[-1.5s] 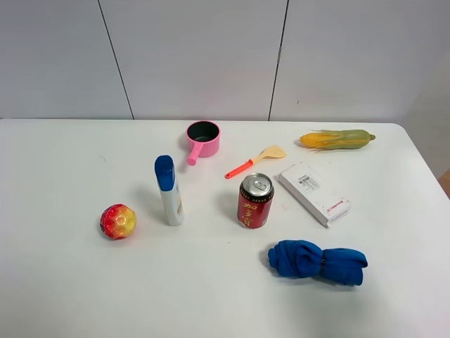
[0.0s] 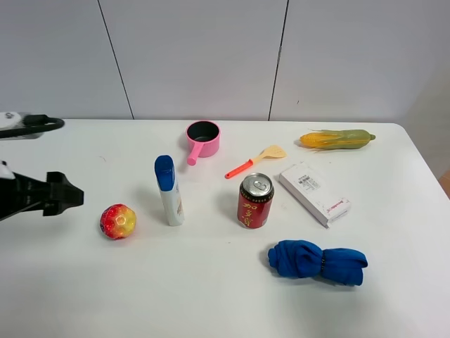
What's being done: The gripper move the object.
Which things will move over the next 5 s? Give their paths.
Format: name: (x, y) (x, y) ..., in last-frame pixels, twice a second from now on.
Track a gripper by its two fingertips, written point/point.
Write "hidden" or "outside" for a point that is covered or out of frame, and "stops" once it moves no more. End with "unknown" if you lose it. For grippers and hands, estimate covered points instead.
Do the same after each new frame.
red and yellow ball: (118, 222) (118, 222) (118, 222) (118, 222) (118, 222) (113, 218) (143, 174) (174, 128) (194, 115) (203, 114) (204, 116)
black robot gripper: (83, 199)/(82, 193) (119, 216)/(115, 204) (118, 212)/(131, 206) (121, 225)/(135, 218) (122, 227)/(135, 220) (127, 221)/(134, 209) (157, 179)/(164, 167) (187, 134)/(195, 123) (207, 120)/(215, 110) (215, 120)/(223, 111) (214, 122)/(224, 115)

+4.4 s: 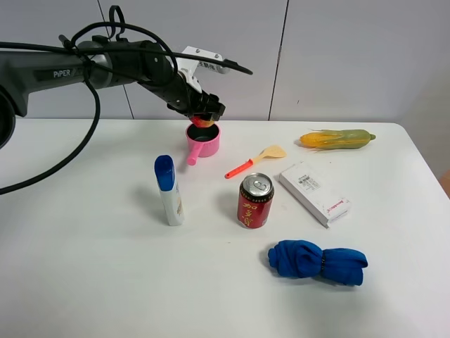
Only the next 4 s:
red and yellow ball: (202, 114) (204, 115) (202, 120) (203, 129) (203, 134) stops
black robot gripper: (215, 119)/(223, 110) (214, 122)/(224, 114) (211, 125)/(221, 117) (212, 123)/(223, 117) (203, 96)/(214, 90) (138, 10)/(155, 7) outside outside outside

